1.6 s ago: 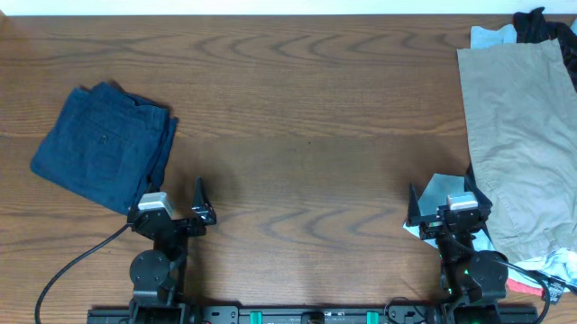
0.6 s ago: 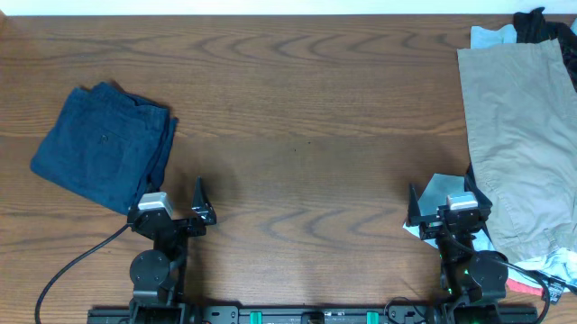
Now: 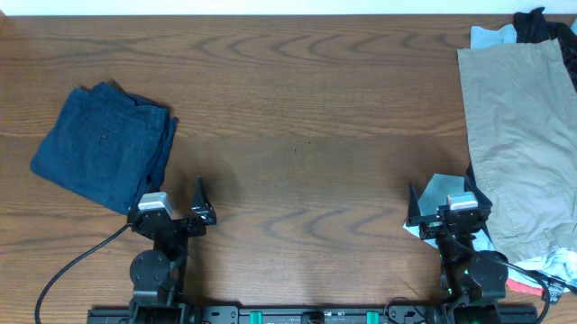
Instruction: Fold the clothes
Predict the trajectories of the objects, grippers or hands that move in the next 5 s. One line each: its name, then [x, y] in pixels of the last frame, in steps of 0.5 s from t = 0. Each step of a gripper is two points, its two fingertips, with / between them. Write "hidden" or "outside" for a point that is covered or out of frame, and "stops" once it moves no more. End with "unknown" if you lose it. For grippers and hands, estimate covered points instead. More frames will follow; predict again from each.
robot's left gripper: [155, 185]/[200, 180] [155, 185]/[200, 180] [155, 185]/[200, 180] [155, 185]/[200, 180] [155, 185]/[200, 180] [153, 192]/[200, 186] [170, 184]/[216, 181] [178, 192]/[223, 190] stops
robot's right gripper: [411, 184]/[462, 177] [411, 184]/[462, 177] [411, 184]/[462, 177] [411, 184]/[462, 177] [411, 184]/[462, 177] [410, 188]/[459, 183] [419, 176]/[468, 175] [456, 195]/[500, 211] [482, 231]/[510, 249] [484, 232]/[508, 247] [485, 232]/[505, 245]

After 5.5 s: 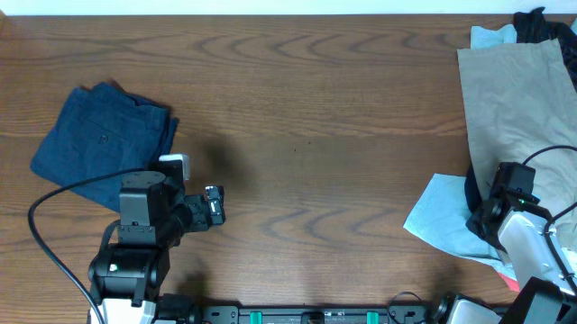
khaki shorts: [525, 148] [523, 148] [518, 149] [487, 158] [457, 161] [433, 164] [433, 164] [433, 164] [425, 162] [388, 150] [351, 139]
robot's left gripper: [178, 192]/[223, 190] [178, 192]/[223, 190] [178, 192]/[223, 190] [178, 192]/[223, 190] [179, 191]/[223, 188] [199, 187]/[239, 181] [254, 176]/[287, 172] [285, 166]/[311, 166] [287, 167]/[288, 167] [189, 96]/[224, 82] [212, 208]/[251, 191]
robot's right gripper: [499, 236]/[499, 236] [490, 205]/[490, 205] [451, 154]/[451, 154] [376, 130]/[376, 130] [301, 148]/[329, 137] [379, 168]/[423, 168] [407, 182]/[452, 188] [408, 190]/[454, 196] [408, 189]/[454, 195] [409, 182]/[455, 191] [418, 179]/[463, 193]

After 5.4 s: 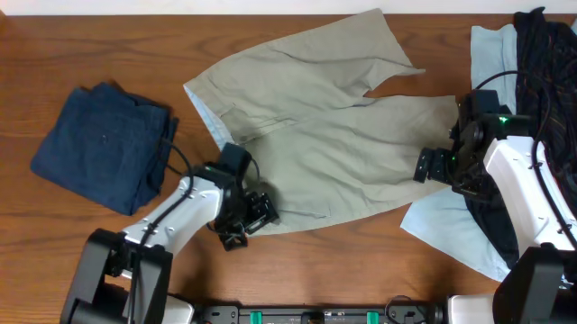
khaki shorts: [321, 131] [320, 131] [318, 135] [315, 137] [313, 137] [312, 138] [312, 136] [317, 147] [320, 149] [322, 143] [317, 140]
robot's left gripper: [249, 243]/[278, 223] [254, 231]/[264, 218] [254, 232]/[255, 230] [233, 234]/[234, 233] [229, 236]/[230, 235] [229, 236]/[229, 236] [223, 232]/[224, 231] [217, 236]/[218, 235] [211, 212]/[211, 211] [203, 182]/[204, 181] [184, 169]/[192, 150]
robot's right gripper: [419, 179]/[463, 194] [419, 179]/[463, 194] [424, 178]/[468, 196] [429, 188]/[469, 210] [426, 201]/[459, 226] [441, 206]/[441, 206] [456, 199]/[456, 199] [497, 195]/[497, 195] [492, 120]/[492, 120] [438, 77]/[438, 77] [385, 55]/[408, 56]

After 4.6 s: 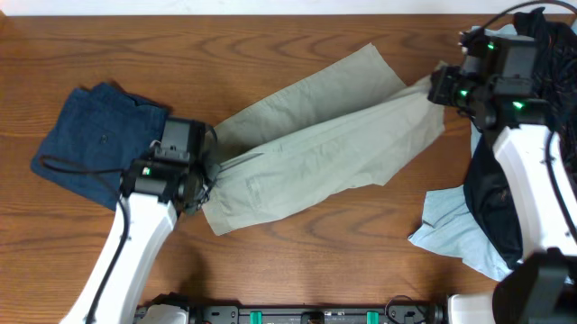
khaki shorts: [323, 142] [317, 140] [317, 140] [316, 140] [316, 140] [316, 140] [316, 140] [317, 135] [311, 127] stops
robot's left gripper: [202, 180]/[202, 179] [181, 171]/[190, 150] [175, 193]/[191, 171] [175, 191]/[192, 170] [175, 190]/[193, 170] [175, 190]/[193, 170] [175, 190]/[193, 170] [175, 191]/[193, 170] [175, 191]/[193, 170] [175, 192]/[193, 171] [182, 190]/[209, 161]
robot's right gripper: [432, 75]/[432, 75] [379, 57]/[404, 58] [398, 97]/[427, 101] [396, 68]/[427, 69] [384, 60]/[420, 54] [375, 71]/[402, 66] [389, 68]/[390, 68] [397, 43]/[397, 43] [377, 5]/[377, 5] [354, 33]/[393, 29] [380, 63]/[423, 60]

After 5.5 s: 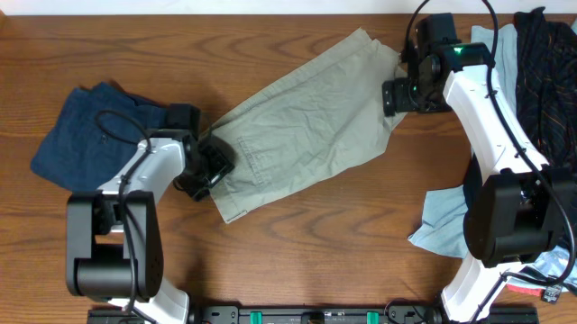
khaki shorts: [308, 128] [304, 137] [293, 156] [286, 167] [285, 166] [294, 166] [307, 167] [308, 165] [308, 165] [312, 164] [285, 150]
robot's left gripper: [213, 190]/[232, 173] [229, 201]/[230, 200] [233, 173]/[234, 172] [238, 155]/[239, 154] [237, 158]/[237, 157] [285, 148]/[286, 148] [338, 152]/[352, 145] [261, 151]/[278, 137] [245, 165]/[269, 148] [257, 162]/[280, 147] [261, 155]/[261, 155]
robot's right gripper: [387, 109]/[422, 106] [367, 128]/[367, 128] [284, 201]/[285, 201] [268, 199]/[271, 196] [349, 146]/[353, 144] [358, 162]/[362, 161] [352, 165]/[364, 163] [410, 134]/[428, 136] [349, 159]/[364, 155] [361, 187]/[381, 185] [377, 189]/[402, 189]

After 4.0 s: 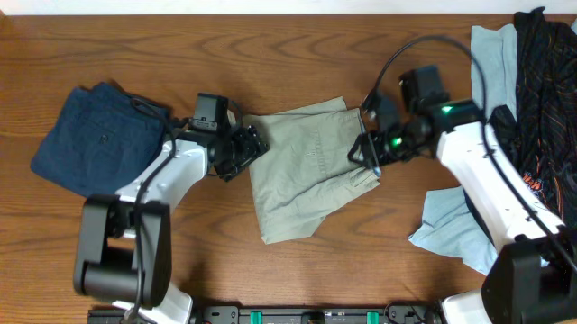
khaki shorts: [308, 165] [312, 164] [285, 150] [191, 131] [116, 132] stops
robot's left gripper: [245, 165]/[269, 148] [257, 162]/[280, 147] [261, 155]/[261, 155] [119, 97]/[120, 96] [71, 164]/[86, 125] [178, 140]/[211, 120] [189, 211]/[232, 199] [169, 203]/[216, 196] [153, 215]/[203, 212] stops
robot's right gripper: [349, 159]/[364, 155] [361, 187]/[381, 185] [377, 189]/[402, 189] [394, 173]/[424, 175] [393, 173]/[426, 176] [379, 169]/[420, 173] [405, 176]/[448, 184] [427, 169]/[476, 174] [430, 201]/[481, 205] [428, 212]/[478, 216] [425, 202]/[478, 198]

